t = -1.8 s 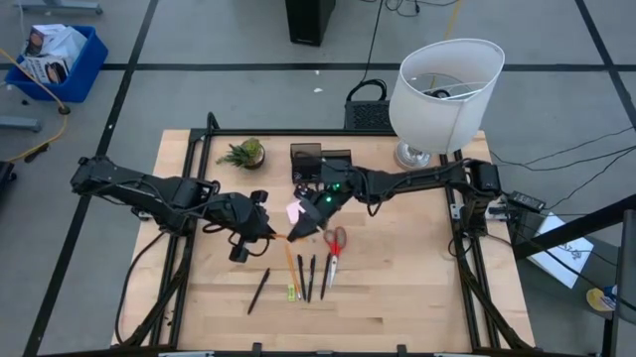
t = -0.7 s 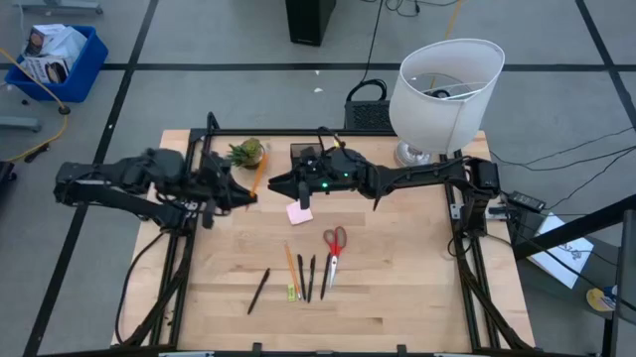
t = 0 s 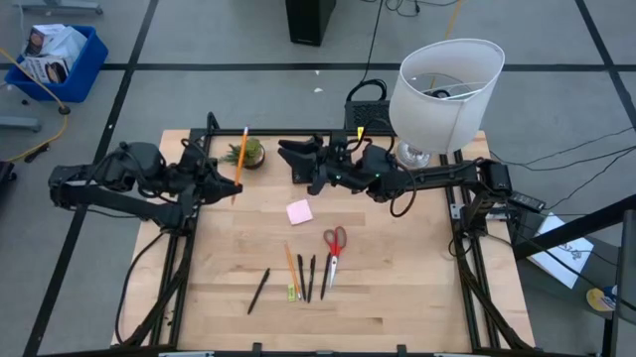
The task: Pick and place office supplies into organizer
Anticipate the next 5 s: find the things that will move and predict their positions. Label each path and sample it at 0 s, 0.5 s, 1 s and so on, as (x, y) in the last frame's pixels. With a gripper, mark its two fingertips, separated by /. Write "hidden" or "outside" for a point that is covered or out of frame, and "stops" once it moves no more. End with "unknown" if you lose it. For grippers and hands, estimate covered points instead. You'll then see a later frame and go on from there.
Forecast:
orange pencil: (240, 166) (254, 170) (268, 178) (270, 178) (271, 179) (272, 180) hidden hidden hidden hidden hidden
robot's left gripper: (243, 188)/(243, 189) (256, 193)/(256, 194) (270, 199)/(270, 200) (273, 201)/(273, 202) (273, 202)/(273, 205) (261, 193)/(262, 199) (248, 180)/(251, 188) stops
robot's right gripper: (286, 146)/(286, 140) (285, 143)/(286, 135) (284, 144)/(285, 136) (284, 146)/(284, 141) (283, 145)/(283, 143) (279, 151)/(279, 150) (289, 141)/(289, 141) (295, 125)/(296, 124) (306, 111)/(307, 110) (311, 122)/(314, 120) (298, 136)/(303, 132)

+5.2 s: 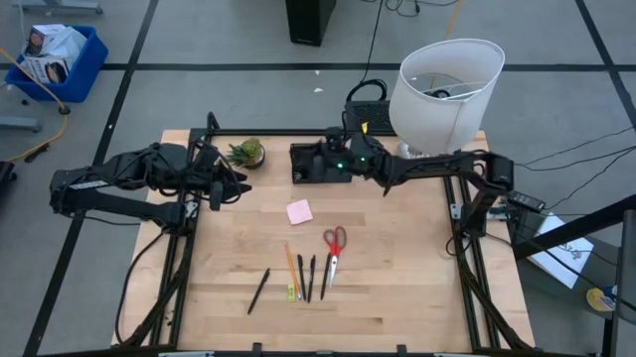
robot's right gripper: (292, 149)/(294, 146) (312, 216)/(315, 215) (336, 245)/(339, 242) (337, 235)/(340, 233) (337, 235)/(340, 233) (337, 228)/(340, 226) (338, 233)/(341, 232) (338, 235)/(340, 233) (323, 248)/(326, 246) (331, 249)/(338, 246) (337, 233)/(344, 228)

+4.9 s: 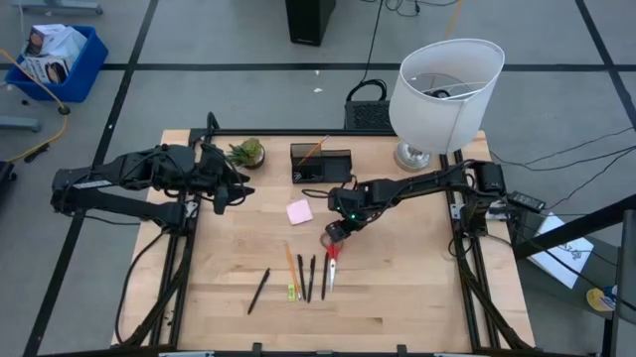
red-handled scissors: (332, 256) (332, 256) (332, 256) (332, 256) (333, 256) (333, 256) (333, 256) (334, 256) (337, 254) (319, 235) (309, 182)
robot's right gripper: (337, 235)/(344, 231) (336, 232)/(343, 226) (335, 231)/(342, 225) (336, 240)/(342, 234) (337, 238)/(343, 232) (339, 234)/(346, 228) (337, 236)/(343, 230) (339, 238)/(345, 231) (339, 236)/(340, 235) (324, 210)/(325, 210) (309, 160)/(310, 159)

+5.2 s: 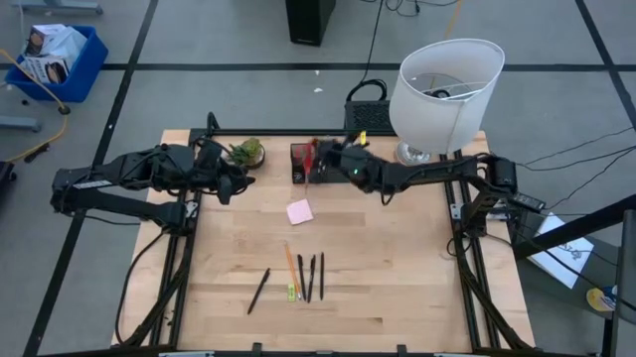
red-handled scissors: (307, 162) (309, 140) (311, 132) (309, 138) (307, 144) (302, 149) (297, 154) stops
robot's left gripper: (250, 171)/(255, 179) (250, 169)/(256, 177) (248, 164)/(255, 171) (248, 164)/(255, 171) (248, 164)/(255, 171) (248, 163)/(254, 171) (247, 161)/(254, 170) (247, 162)/(254, 171) (249, 176)/(254, 186) (250, 185)/(255, 196) (254, 190)/(259, 200)
robot's right gripper: (313, 139)/(315, 137) (316, 114)/(317, 113) (317, 108)/(318, 106) (311, 119)/(314, 116) (309, 124)/(315, 117) (304, 145)/(309, 137) (299, 154)/(305, 147) (304, 195)/(309, 189) (317, 238)/(322, 236) (323, 267)/(326, 267) (303, 258)/(305, 258)

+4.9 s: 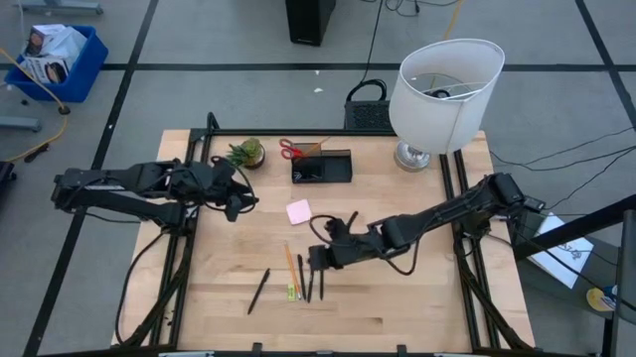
robot's right gripper: (309, 260)/(311, 260) (320, 262)/(320, 262) (313, 259)/(316, 258) (290, 258)/(297, 254) (316, 260)/(325, 257) (314, 271)/(322, 268) (318, 263)/(326, 259) (320, 257)/(329, 253) stops

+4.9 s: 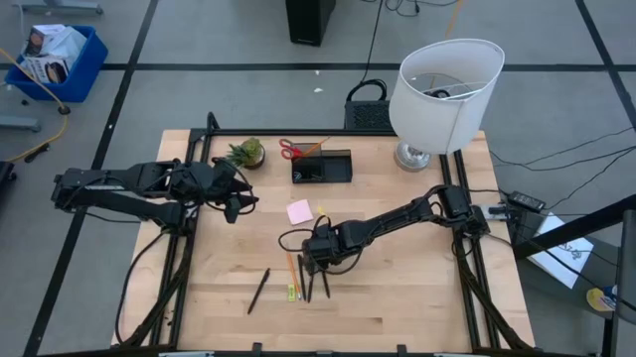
black pen: (324, 275) (330, 271) (336, 267) hidden hidden hidden hidden hidden hidden (299, 148) (302, 150)
robot's right gripper: (321, 262)/(330, 258) (327, 257)/(333, 253) (332, 254)/(333, 252) (322, 237)/(324, 236) (312, 217)/(313, 216) (297, 163)/(298, 163) (300, 120)/(302, 119) (298, 127)/(300, 126) (291, 136)/(300, 131) (298, 162)/(307, 155) (291, 230)/(291, 217)

